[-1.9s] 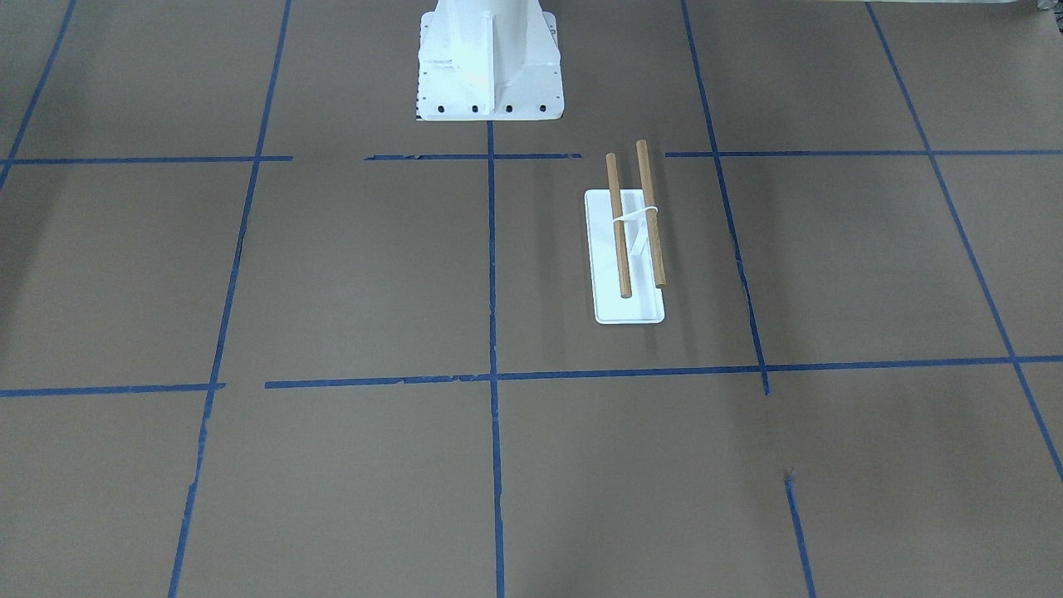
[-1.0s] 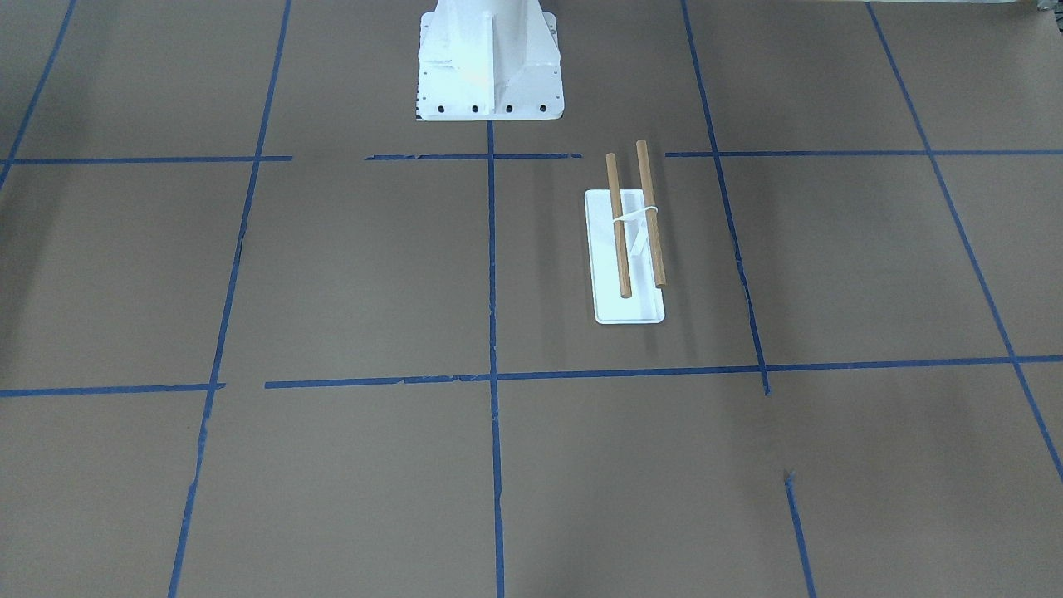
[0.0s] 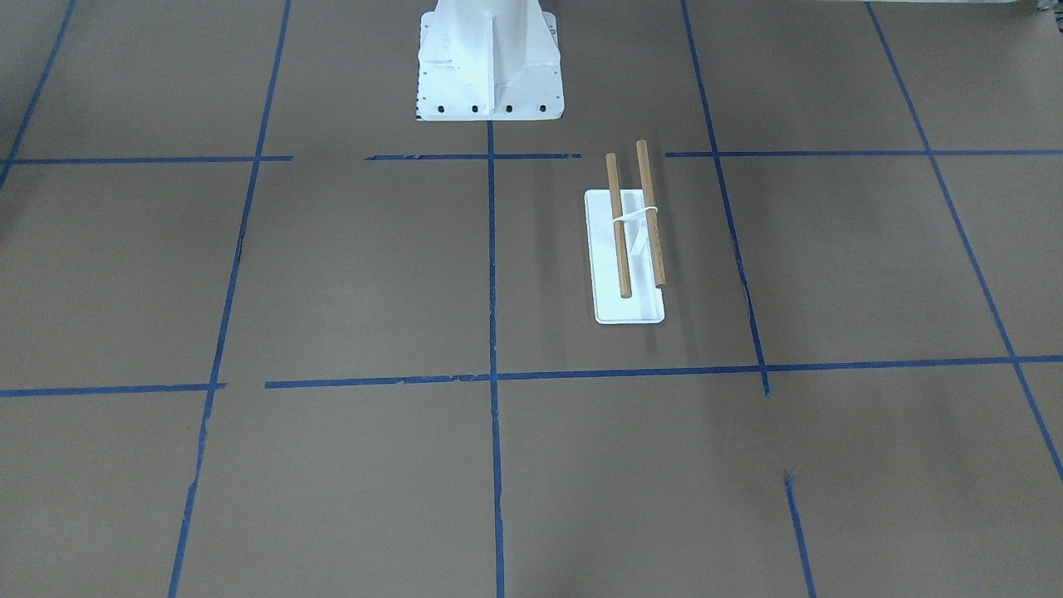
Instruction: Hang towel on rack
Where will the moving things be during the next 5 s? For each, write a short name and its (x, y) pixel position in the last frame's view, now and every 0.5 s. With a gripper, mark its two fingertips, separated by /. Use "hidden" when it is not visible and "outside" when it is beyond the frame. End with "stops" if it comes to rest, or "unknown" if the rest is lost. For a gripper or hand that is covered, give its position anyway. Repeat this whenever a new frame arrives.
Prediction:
robot's left gripper: outside outside outside outside outside outside outside outside outside/(1048, 297) (979, 333)/(925, 318) (793, 306)/(754, 285)
robot's right gripper: outside outside outside outside outside outside outside outside (7, 423)/outside (216, 353)/(204, 358) (369, 254)/(358, 259)

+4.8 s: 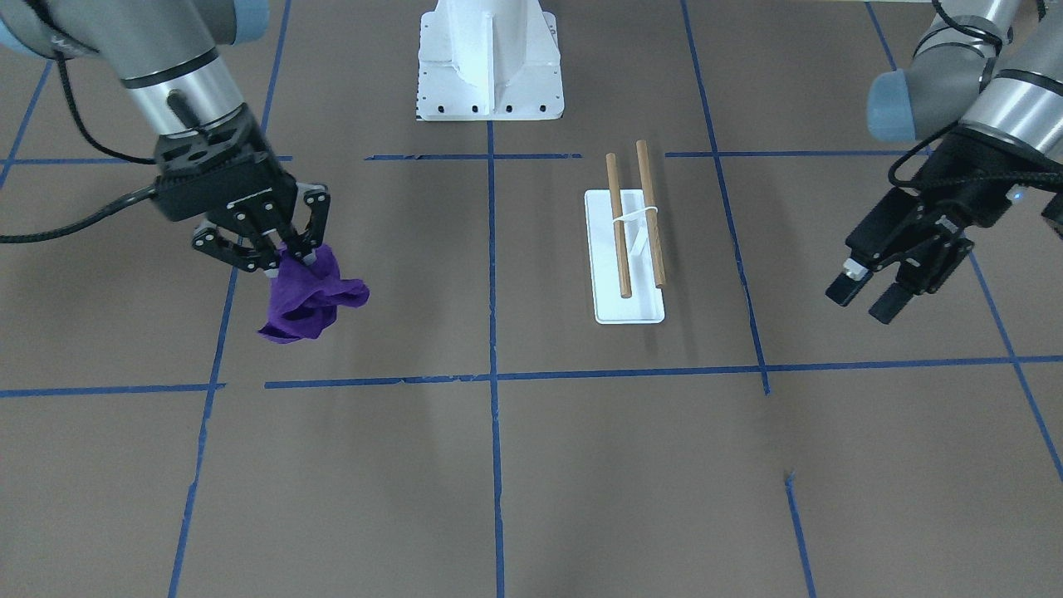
purple towel: (307, 297) (390, 248) (447, 213) (456, 206) (460, 200) (462, 195) (463, 191) (461, 193) (470, 208) stops
robot's left gripper: (872, 319)/(831, 301) (706, 285)/(665, 259) (581, 237)/(534, 198) (530, 208)/(482, 159) (509, 195)/(467, 148) (504, 192)/(466, 150) (493, 184)/(464, 151) (479, 165)/(476, 162) stops
robot's right gripper: (319, 284)/(307, 289) (422, 225)/(411, 230) (460, 201)/(450, 206) (466, 196)/(456, 201) (471, 191)/(462, 197) (474, 183)/(465, 189) (474, 182)/(465, 188) (473, 183)/(464, 189) (482, 167)/(446, 190) (483, 147)/(422, 187) (440, 138)/(378, 176)

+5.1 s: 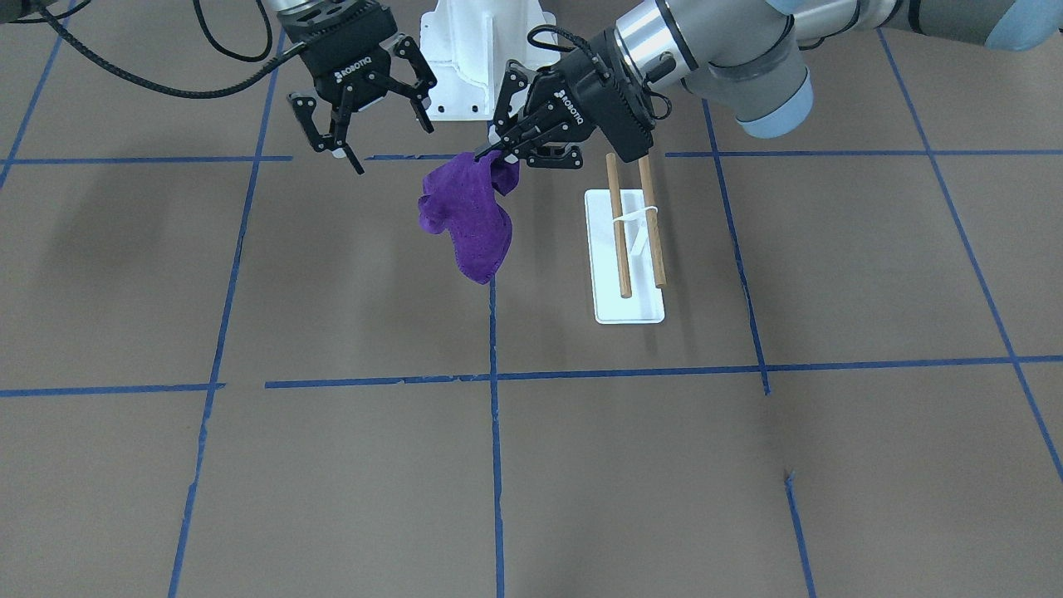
purple towel: (470, 213) (488, 211) (505, 210) (534, 199) (572, 179) (611, 159) (638, 149) (654, 149) (655, 159) (645, 176) (636, 192)
robot's left gripper: (480, 163)/(477, 160) (500, 174)/(497, 171) (508, 171)/(504, 169) (531, 149)/(527, 148) (580, 138)/(576, 137) (621, 125)/(618, 124) (655, 108)/(651, 107) (674, 111)/(670, 111) (667, 116)/(663, 116) (650, 132)/(647, 131) (647, 162)/(644, 162)
robot's right gripper: (426, 134)/(364, 172) (318, 121)/(248, 154) (242, 138)/(162, 164) (221, 148)/(139, 172) stops

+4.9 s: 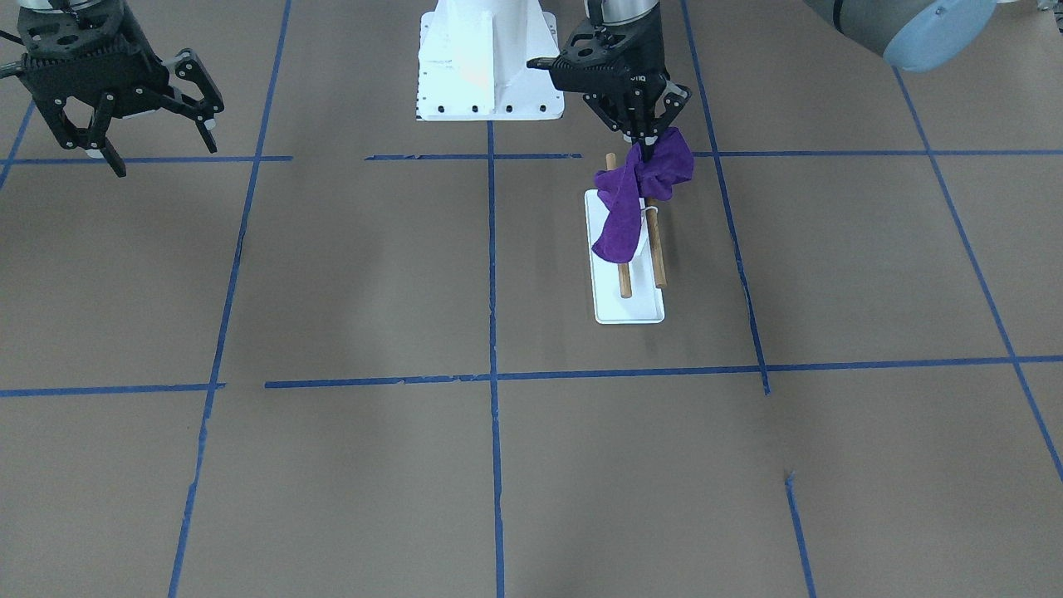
robot's left gripper: (647, 159)/(644, 159) (653, 172)/(650, 172) (657, 178)/(653, 178) (664, 181)/(654, 180) (694, 180)/(633, 173) (745, 192)/(674, 184) (883, 201)/(790, 188) outside/(972, 185) outside outside outside
robot's right gripper: (215, 153)/(133, 175) (215, 153)/(133, 176) (216, 153)/(134, 176) (216, 154)/(134, 176) (211, 155)/(129, 176) (147, 174)/(60, 185) outside outside outside outside outside

